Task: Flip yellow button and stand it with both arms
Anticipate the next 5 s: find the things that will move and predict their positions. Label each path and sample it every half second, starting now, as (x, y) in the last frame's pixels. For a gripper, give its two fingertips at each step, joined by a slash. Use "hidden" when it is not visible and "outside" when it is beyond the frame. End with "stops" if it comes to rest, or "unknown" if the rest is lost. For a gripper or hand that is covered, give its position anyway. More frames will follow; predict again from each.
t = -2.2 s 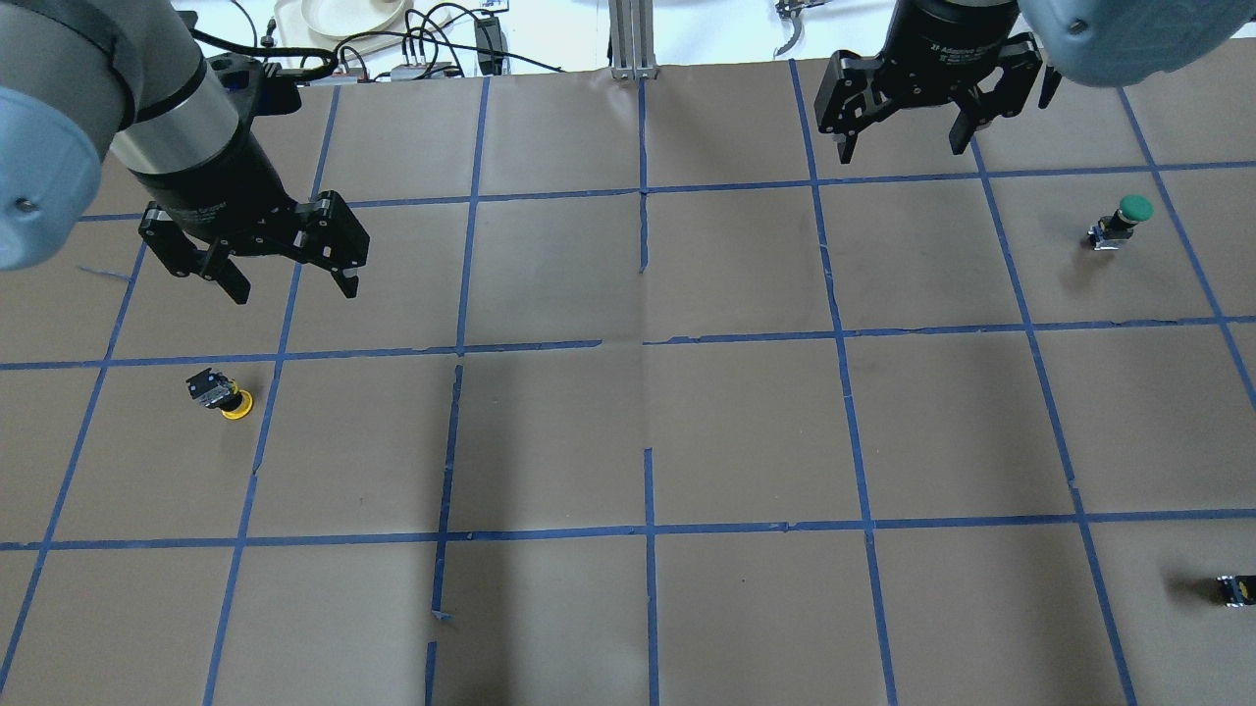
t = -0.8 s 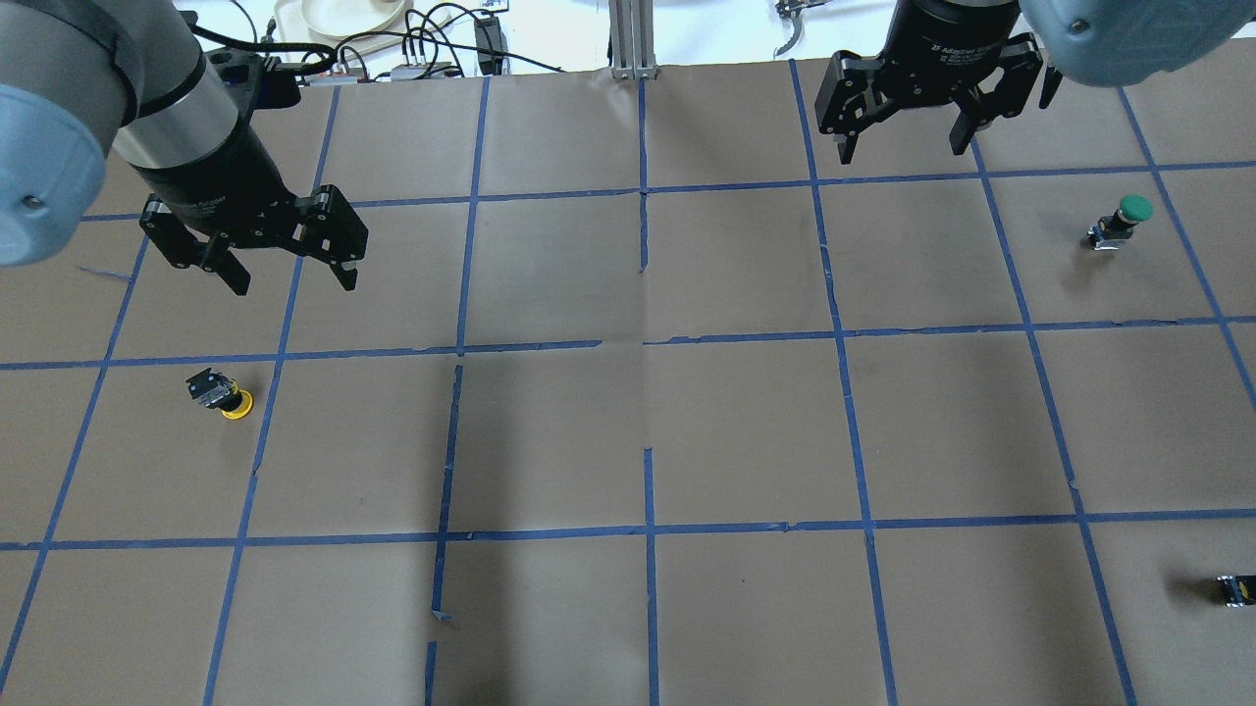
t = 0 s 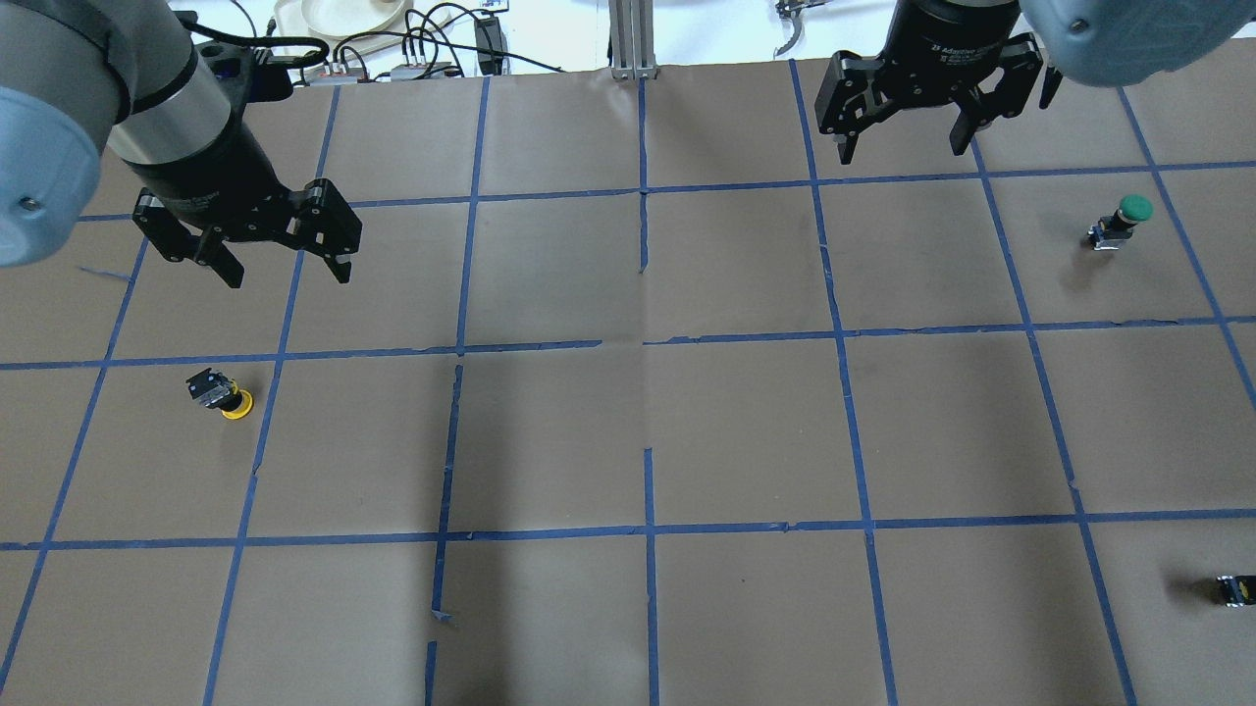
robot's left gripper: (244, 281)/(343, 276) (243, 280)/(341, 274) (190, 286)/(288, 271) (141, 290)/(236, 269) (147, 285)/(231, 265) (128, 337)/(206, 315) (153, 379)/(226, 356) (161, 392)/(234, 367) (164, 391)/(235, 366) (181, 387)/(237, 367) (183, 385)/(235, 366)
robot's right gripper: (848, 151)/(951, 142) (848, 151)/(951, 142) (848, 151)/(951, 142) (853, 148)/(956, 141) (858, 142)/(964, 136) (855, 136)/(962, 130) (862, 136)/(969, 129) (865, 140)/(972, 133) (883, 136)/(992, 131) (897, 174)/(1014, 171) (914, 187)/(1044, 185)

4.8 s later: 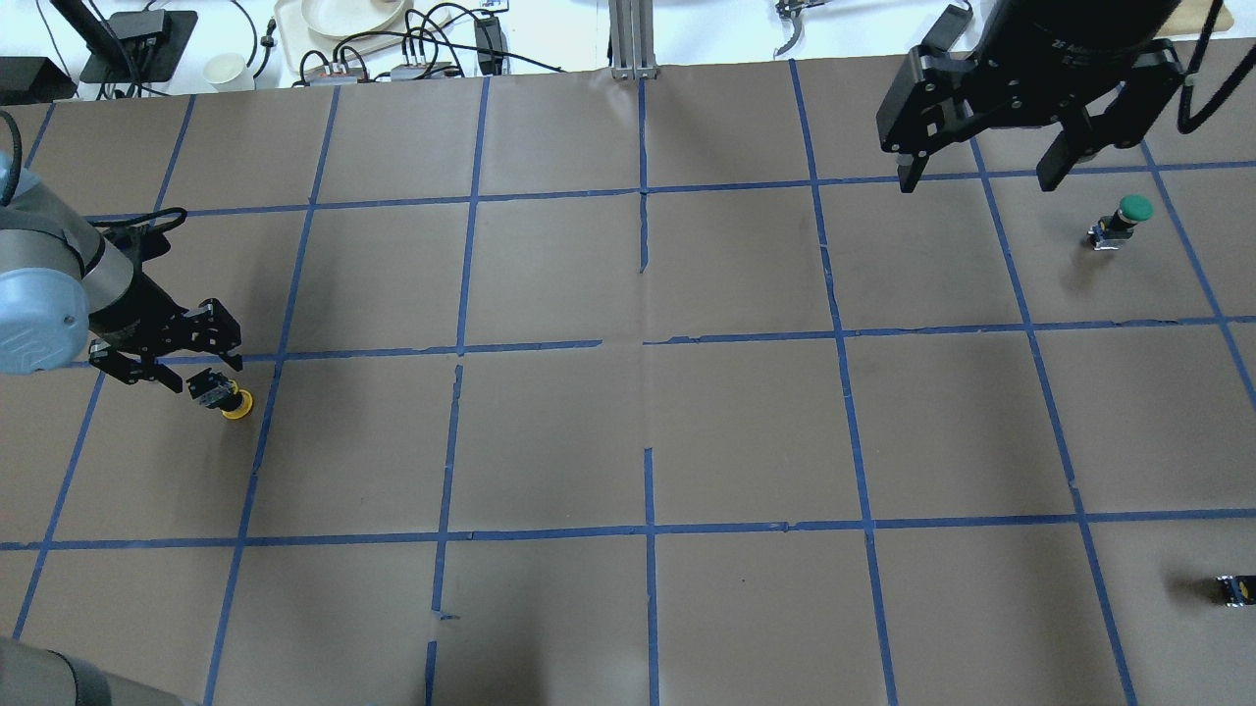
yellow push button: (220, 394) (220, 393) (225, 383) (292, 315) (360, 247) (470, 174) (563, 114) (591, 84) (615, 76) (640, 75) (641, 74)
robot's left gripper: (181, 385)/(237, 365) (193, 383)/(228, 370) (191, 370)/(220, 360) (201, 314)/(228, 297) (310, 249)/(329, 218) (441, 181)/(451, 139) (535, 134)/(538, 86) (558, 111)/(557, 60) (595, 95)/(592, 43) (607, 107)/(603, 56) (608, 106)/(604, 55)
robot's right gripper: (910, 176)/(1037, 174) (910, 182)/(1037, 182) (867, 161)/(976, 163) (853, 155)/(954, 155) (848, 147)/(948, 148) (850, 158)/(955, 170) (813, 91)/(891, 169) outside/(803, 115) (724, 1)/(735, 134) outside/(702, 127) outside/(702, 124)

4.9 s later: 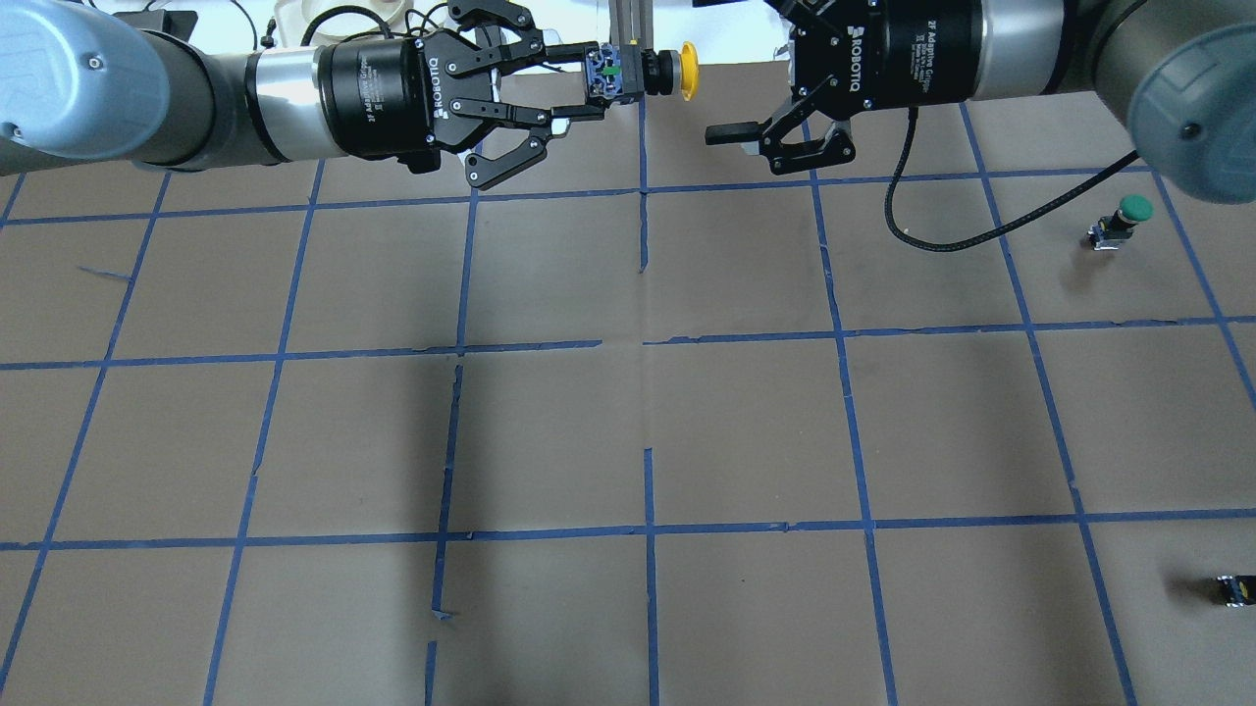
yellow push button: (640, 75) (645, 71) (646, 71) (648, 69) (686, 84) (793, 141) (939, 230) (1035, 297) (1121, 360) (1182, 398) (1184, 390)
robot's left gripper: (608, 106)/(604, 55) (612, 106)/(608, 54) (612, 105)/(609, 54) (611, 106)/(607, 46) (581, 137)/(576, 8) (451, 240)/(500, 145) (269, 262)/(359, 222) (229, 246)/(327, 225) (238, 240)/(336, 218) (246, 245)/(342, 223) (248, 247)/(344, 226)
robot's right gripper: outside/(702, 125) (685, 6)/(697, 117) (677, 36)/(683, 93) (677, 32)/(683, 90) (704, 34)/(713, 89) (817, 111)/(840, 149) (949, 197)/(986, 214) (1065, 249)/(1104, 252) (1147, 338)/(1182, 333) (1189, 377)/(1221, 366) (1193, 370)/(1224, 357)

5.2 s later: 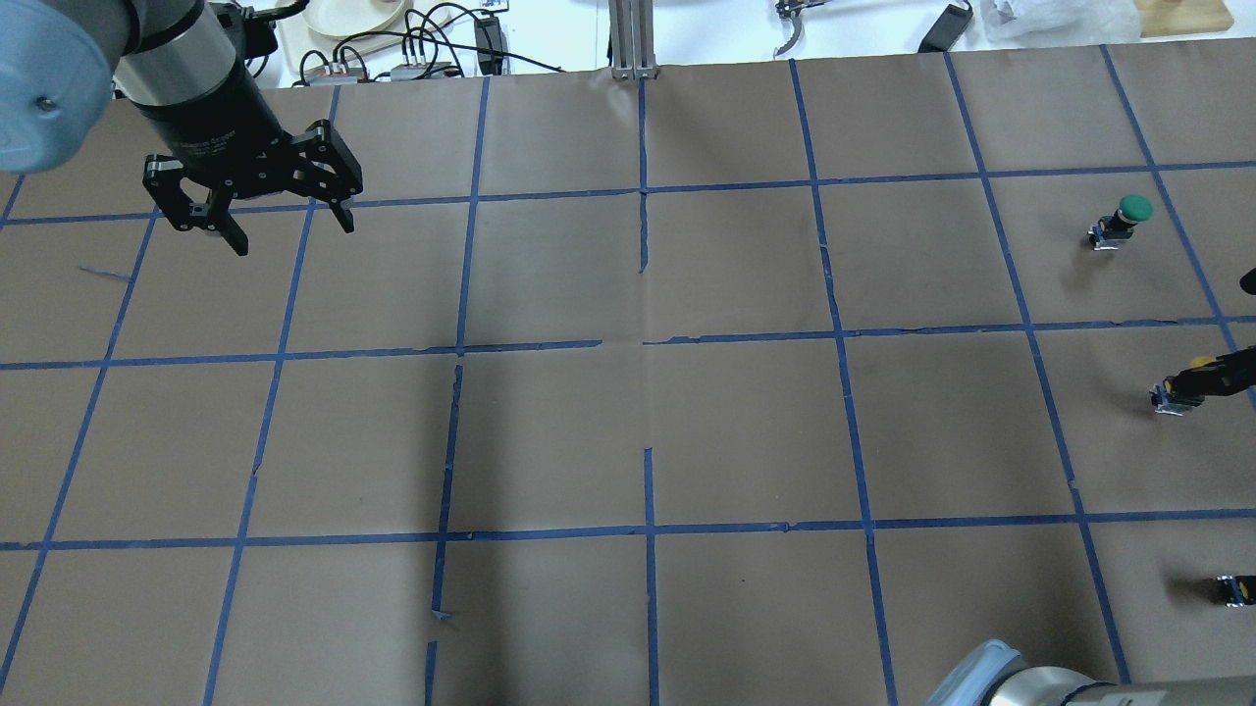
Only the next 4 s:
robot's left gripper: (249, 247)/(346, 226) (246, 243)/(342, 222) (249, 230)/(344, 208) (251, 231)/(346, 209) (253, 231)/(349, 211) (279, 239)/(378, 224) (255, 254)/(357, 246) (245, 261)/(346, 253) (236, 259)/(338, 251)
robot's right gripper: (1192, 368)/(1223, 356) (1187, 372)/(1225, 356) (1199, 360)/outside outside (1226, 184)/outside (991, 180)/(1090, 161) (907, 201)/(1013, 188) (901, 203)/(1005, 191) (897, 207)/(1000, 195)

